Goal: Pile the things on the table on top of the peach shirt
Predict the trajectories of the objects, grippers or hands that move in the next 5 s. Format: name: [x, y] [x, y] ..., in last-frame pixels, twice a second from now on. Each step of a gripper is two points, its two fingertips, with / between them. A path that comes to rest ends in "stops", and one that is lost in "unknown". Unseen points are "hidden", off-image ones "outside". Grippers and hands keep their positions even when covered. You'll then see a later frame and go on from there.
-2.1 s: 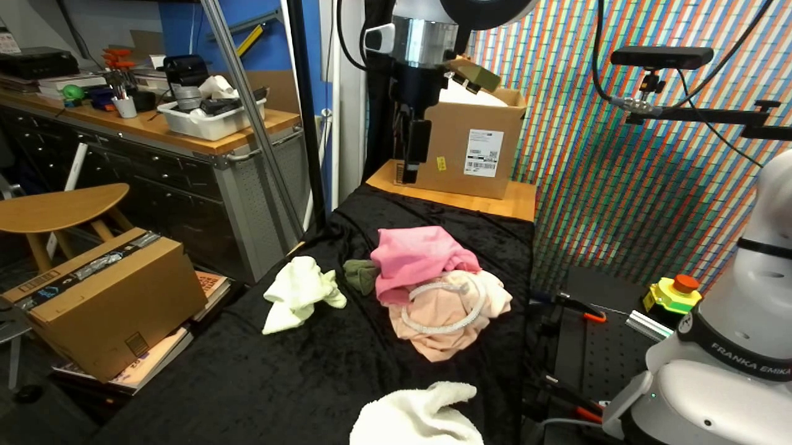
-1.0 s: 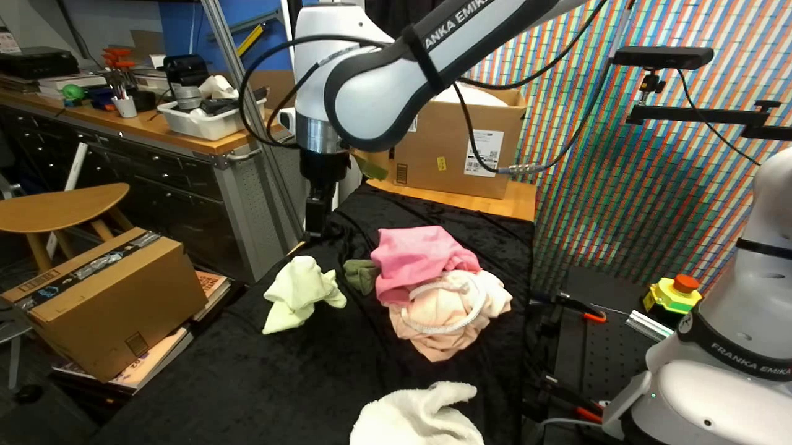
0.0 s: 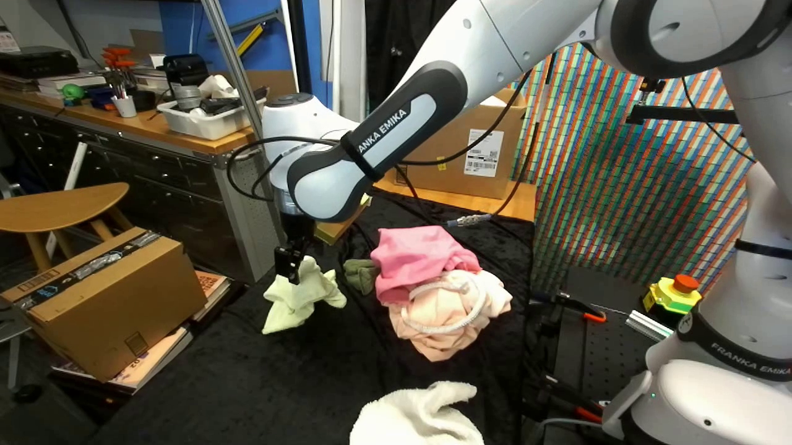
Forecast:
light green cloth: [301, 293] [301, 295] [301, 295] [301, 294] [295, 294] [325, 272] [373, 248] [418, 245] [429, 262] [429, 270] [428, 272]
gripper: [318, 254]/[296, 281] [321, 266]/[298, 293] [318, 268]/[297, 294] [313, 279]/[304, 289] [301, 282]/[298, 286] [316, 257]/[315, 261] [384, 221]/[385, 224] [422, 227]/[423, 230] [436, 247]/[436, 250] [433, 241]/[433, 255] [427, 217]/[426, 241]

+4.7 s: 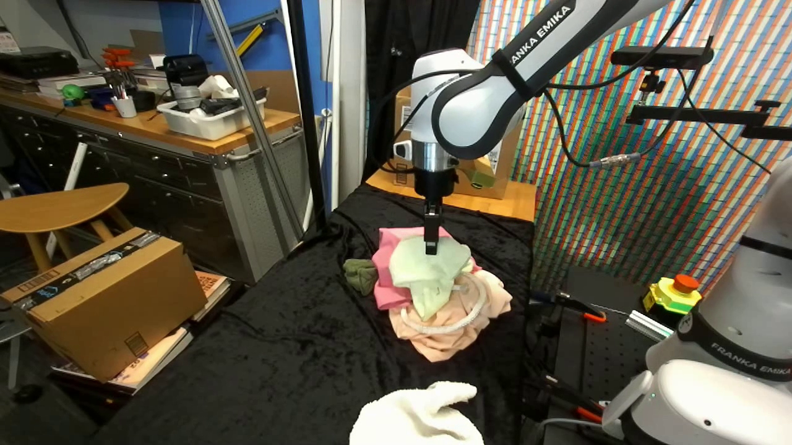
gripper: [433, 234]/[431, 252] [421, 214]/[421, 239] [403, 242]/[407, 275] [411, 299]/[418, 342] [437, 346]/[444, 392] [433, 376]/[434, 427] [431, 401]/outside [431, 417]/outside [430, 428]/outside outside [422, 428]/[422, 431]

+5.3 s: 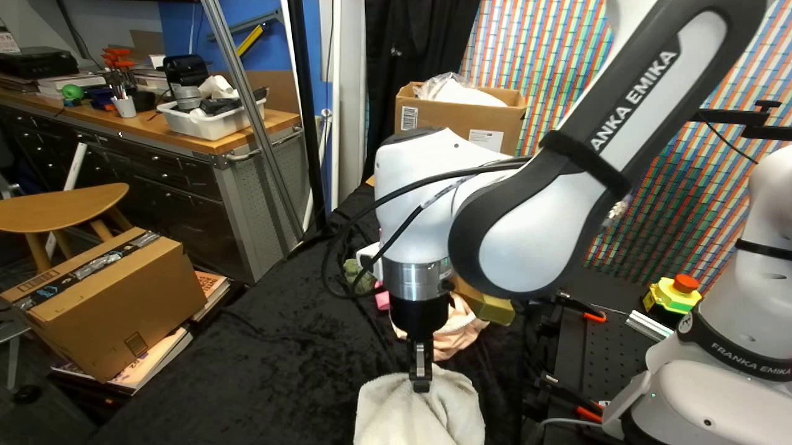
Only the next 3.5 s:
white towel: [418, 422] [417, 355] [410, 282] [413, 263] [413, 272] stops
gripper: [421, 384]/[421, 387] [424, 299]/[424, 301] [422, 232]/[421, 233] [434, 196]/[427, 201] [448, 200]/[425, 219] [472, 234]/[459, 264] [552, 190]/[558, 220] [597, 134]/[615, 158]

